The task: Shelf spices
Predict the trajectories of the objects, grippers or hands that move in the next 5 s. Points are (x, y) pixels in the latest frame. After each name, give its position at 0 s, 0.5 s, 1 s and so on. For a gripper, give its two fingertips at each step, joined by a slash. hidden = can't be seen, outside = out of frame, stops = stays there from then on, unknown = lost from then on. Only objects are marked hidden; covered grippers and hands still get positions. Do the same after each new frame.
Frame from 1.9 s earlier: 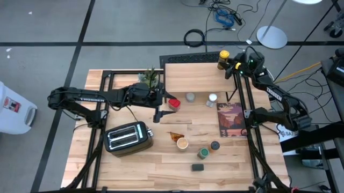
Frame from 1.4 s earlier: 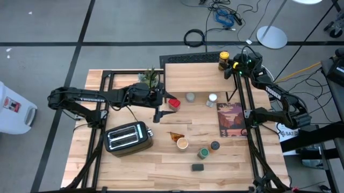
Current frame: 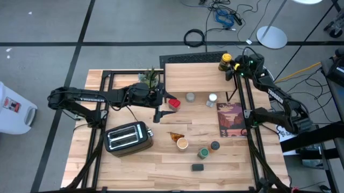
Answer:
orange spice pouch: (176, 137) (176, 137) (176, 137) (176, 137) (176, 137) (176, 137) (176, 137) (176, 137) (176, 137) (178, 135) (179, 126)
robot's left gripper: (177, 99)/(176, 112) (177, 99)/(176, 112) (176, 100)/(175, 113) (175, 103)/(173, 116) (171, 114)/(168, 127) (173, 124)/(170, 135) (173, 125)/(171, 135) (173, 125)/(171, 135) (176, 128)/(174, 136) (175, 132)/(175, 132) (177, 122)/(177, 122)
robot's right gripper: (221, 66)/(226, 61) (225, 64)/(231, 59) (227, 66)/(233, 61) (231, 76)/(234, 69) (232, 90)/(232, 81) (231, 92)/(230, 83) (230, 97)/(228, 89) (223, 100)/(222, 92) (219, 103)/(217, 95) (213, 107)/(212, 99) (206, 113)/(205, 105)

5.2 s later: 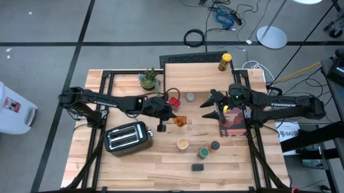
orange spice pouch: (180, 121) (184, 113) (184, 114) (185, 116) (185, 117) (186, 117) (186, 117) (186, 116) (186, 114) (191, 109) (208, 96)
robot's left gripper: (176, 116)/(176, 116) (180, 110)/(180, 110) (181, 110)/(181, 110) (182, 111)/(182, 111) (181, 113)/(181, 113) (181, 113)/(181, 113) (181, 113)/(181, 113) (181, 113)/(181, 113) (182, 109)/(181, 116) (180, 101)/(179, 112) (181, 102)/(180, 113)
robot's right gripper: (202, 116)/(200, 108) (192, 119)/(192, 110) (187, 118)/(187, 110) (185, 118)/(185, 111) (183, 117)/(183, 110) (182, 116)/(182, 113) (182, 116)/(182, 115) (182, 115)/(182, 115) (183, 112)/(183, 112) (188, 108)/(188, 108) (207, 94)/(207, 94)

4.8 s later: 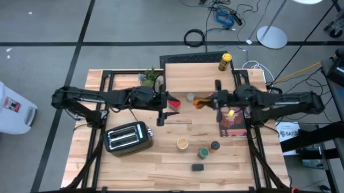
orange spice pouch: (200, 102) (218, 86) (222, 75) (220, 66) (222, 64) (222, 69) (221, 71) (219, 74) (215, 75) (206, 74) (195, 73)
robot's left gripper: (180, 101)/(180, 112) (180, 106)/(179, 117) (180, 107)/(179, 118) (179, 108)/(178, 118) (179, 108)/(178, 119) (179, 108)/(178, 119) (179, 109)/(178, 119) (179, 109)/(178, 119) (179, 109)/(178, 119) (178, 109)/(177, 120) (176, 112)/(174, 122)
robot's right gripper: (199, 101)/(199, 101) (217, 85)/(217, 85) (220, 73)/(220, 73) (218, 62)/(218, 62) (220, 62)/(220, 62) (220, 69)/(220, 69) (220, 70)/(220, 70) (217, 74)/(217, 73) (213, 75)/(213, 75) (202, 72)/(202, 72) (188, 72)/(188, 72)

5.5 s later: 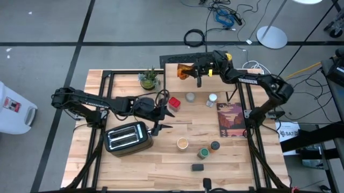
orange spice pouch: (184, 71) (178, 71) (177, 70) (175, 67) stops
robot's right gripper: (182, 70)/(182, 70) (175, 69)/(175, 69) (175, 68)/(175, 68) (173, 65)/(173, 65) (173, 65)/(173, 65) (173, 67)/(173, 67) (173, 69)/(173, 66) (172, 69)/(173, 64) (172, 67)/(173, 62) (174, 65)/(174, 60) (177, 60)/(178, 54)

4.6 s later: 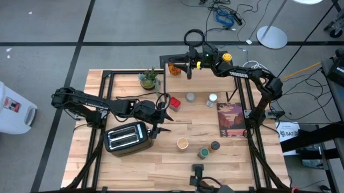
robot's right gripper: (174, 64)/(175, 59) (179, 60)/(180, 53) (192, 74)/(191, 66) (205, 94)/(202, 85) (212, 111)/(207, 103) (214, 121)/(209, 114) (215, 130)/(212, 123) (216, 142)/(214, 135) (217, 149)/(216, 142) (219, 148)/(219, 141) (222, 155)/(223, 149)

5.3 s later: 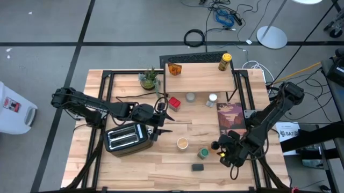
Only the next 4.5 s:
black-lidded spice jar: (214, 147) (210, 141) (203, 135) (198, 132) (193, 131) (192, 129) stops
robot's left gripper: (175, 120)/(172, 131) (174, 120)/(172, 131) (176, 121)/(173, 131) (179, 119)/(177, 129) (178, 121)/(175, 131) (179, 122)/(177, 131) (185, 121)/(184, 130) (192, 122)/(190, 131) (192, 121)/(190, 133) (192, 122)/(190, 134)
robot's right gripper: (218, 153)/(220, 148) (213, 144)/(216, 139) (207, 136)/(209, 130) (200, 130)/(202, 124) (197, 134)/(198, 128) (193, 129)/(193, 123) (196, 133)/(196, 127) stops

